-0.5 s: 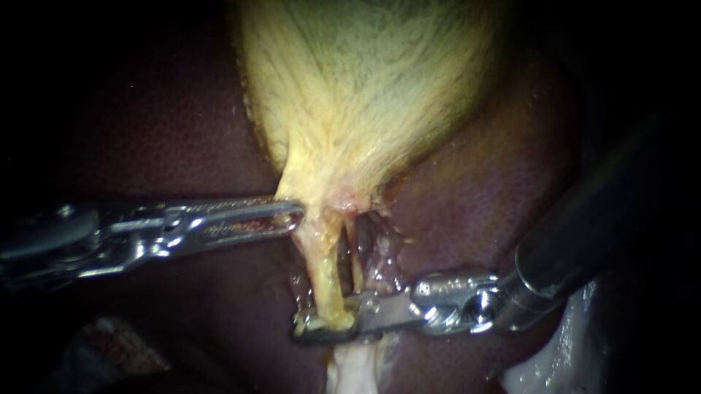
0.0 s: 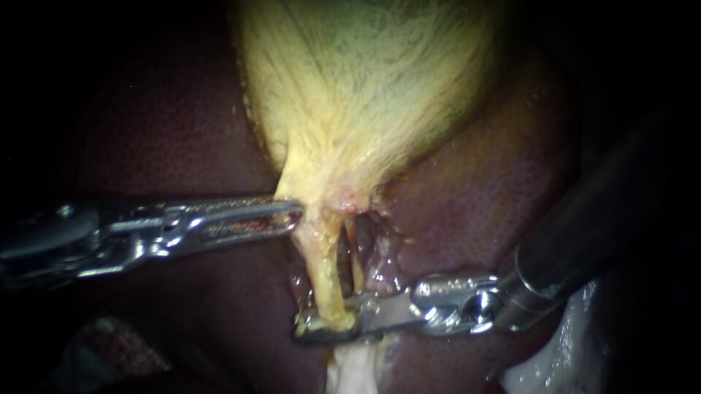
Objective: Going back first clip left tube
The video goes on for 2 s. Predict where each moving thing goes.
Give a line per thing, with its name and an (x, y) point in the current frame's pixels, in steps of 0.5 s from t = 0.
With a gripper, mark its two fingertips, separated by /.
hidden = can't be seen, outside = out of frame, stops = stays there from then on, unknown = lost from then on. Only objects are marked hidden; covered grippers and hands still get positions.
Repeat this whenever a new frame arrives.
translucent surgical clip: (325, 323) (336, 298) stops
left gripper: (302, 209)/(301, 221) (302, 210)/(301, 222) (300, 210)/(299, 222) (300, 204)/(299, 217) (313, 195)/(311, 209)
right gripper: (298, 317)/(295, 335) (322, 266)/(312, 325) (355, 255)/(352, 318) (407, 219)/(407, 290) (421, 215)/(422, 287)

